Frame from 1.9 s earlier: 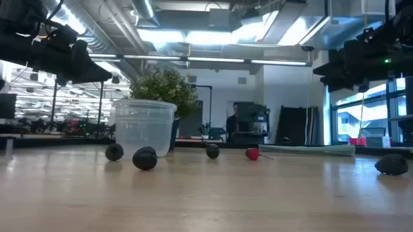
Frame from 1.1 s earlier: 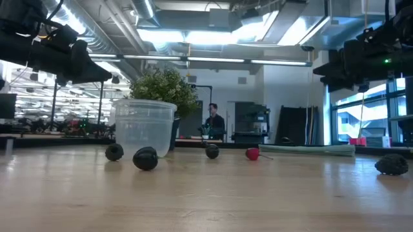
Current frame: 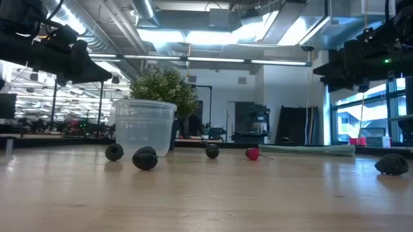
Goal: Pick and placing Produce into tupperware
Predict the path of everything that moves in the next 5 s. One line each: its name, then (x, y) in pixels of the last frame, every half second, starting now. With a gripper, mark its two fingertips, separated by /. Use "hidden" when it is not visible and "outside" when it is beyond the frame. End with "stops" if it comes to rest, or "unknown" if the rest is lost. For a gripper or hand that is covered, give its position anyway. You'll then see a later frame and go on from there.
robot's left gripper: (108, 80)/(112, 77) (108, 80)/(112, 77) (108, 80)/(112, 77) (110, 36)/(111, 31) (112, 6)/outside outside (109, 3)/outside (101, 18)/outside (76, 33)/(62, 4) (6, 67)/outside outside

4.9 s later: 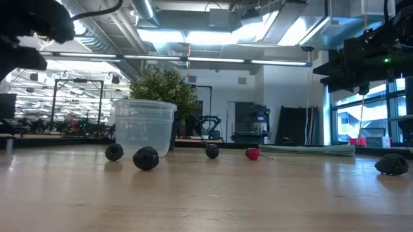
robot's left gripper: outside outside outside outside outside outside outside outside outside (93, 69)/(93, 68) (140, 83)/(140, 83)

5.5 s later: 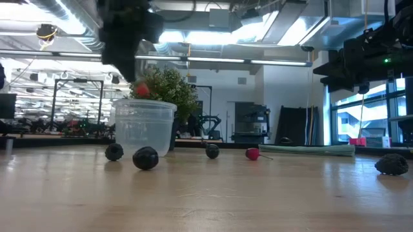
red cherry: (142, 90) (146, 116) (129, 150) stops
robot's left gripper: (131, 80)/(131, 80) (136, 105)/(136, 105) (138, 107)/(139, 106) (139, 85)/(143, 77) (128, 28)/(137, 11) (103, 52)/(112, 33) (89, 120)/(95, 110) (93, 139)/(95, 140) (108, 145)/(115, 145) (111, 153)/(120, 155) (117, 156)/(127, 158)

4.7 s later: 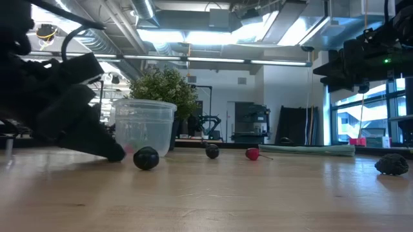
blackberry: (116, 153) hidden hidden hidden (149, 51) hidden hidden hidden hidden (143, 148) (143, 148)
robot's left gripper: (115, 152)/(125, 154) (117, 157)/(125, 158) (119, 156)/(125, 156) (104, 105)/(106, 94) (157, 65)/(162, 56) (149, 89)/(154, 82) (142, 100)/(146, 96) (145, 118)/(149, 114) (157, 107)/(161, 103) (211, 35)/(216, 28) (184, 25)/(190, 10)

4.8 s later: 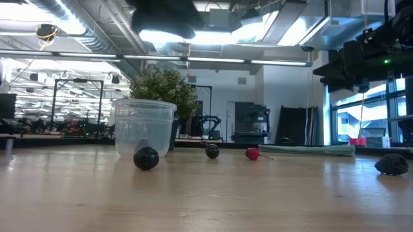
robot's left gripper: (194, 35)/(202, 25) (150, 55)/(154, 42) (151, 60)/(154, 47) (154, 69)/(160, 48) (155, 68)/(160, 40) (160, 101)/(163, 90) (153, 141)/(157, 141) (151, 160)/(156, 162) (156, 162)/(160, 164) (160, 155)/(164, 156) (178, 39)/(182, 31)

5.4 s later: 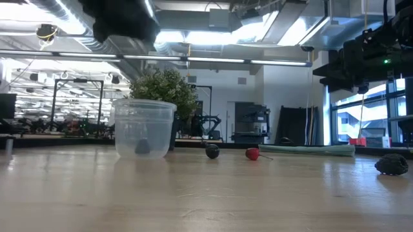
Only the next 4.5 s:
dark cherry: hidden hidden (137, 104) (131, 130) (127, 147) stops
robot's left gripper: (155, 39)/(158, 32) (139, 82)/(143, 76) (141, 101)/(146, 96) (139, 109)/(146, 102) (170, 50)/(172, 38) (177, 16)/(179, 1) (176, 17)/outside (177, 4)/outside outside outside

